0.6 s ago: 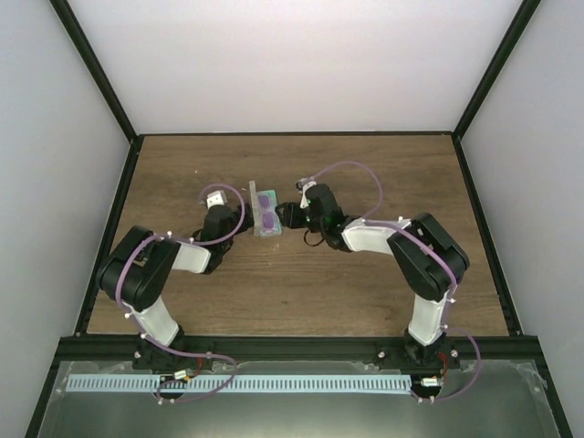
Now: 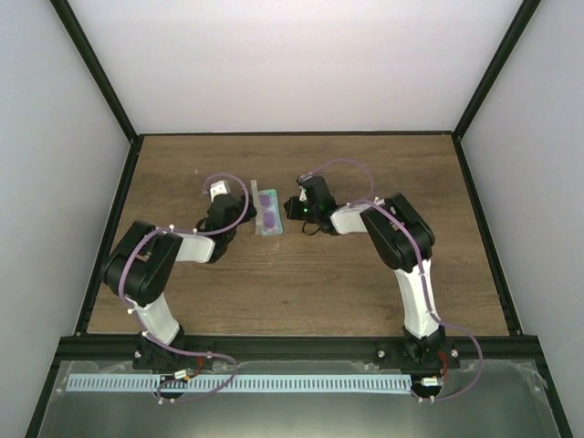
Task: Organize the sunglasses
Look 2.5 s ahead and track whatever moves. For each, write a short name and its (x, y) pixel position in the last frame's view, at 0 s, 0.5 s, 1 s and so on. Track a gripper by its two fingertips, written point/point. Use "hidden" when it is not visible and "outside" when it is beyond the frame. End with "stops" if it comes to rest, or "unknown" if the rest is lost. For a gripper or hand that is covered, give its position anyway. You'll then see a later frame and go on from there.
robot's left gripper: (227, 204)/(250, 196) (233, 201)/(256, 192) (243, 204)/(266, 196) (239, 206)/(262, 199) (221, 211)/(245, 204) (186, 213)/(213, 201)
robot's right gripper: (285, 206)/(286, 206) (280, 208)/(281, 208) (278, 211)/(279, 211) (281, 215)/(282, 215) (307, 212)/(309, 212) (323, 202)/(353, 201)

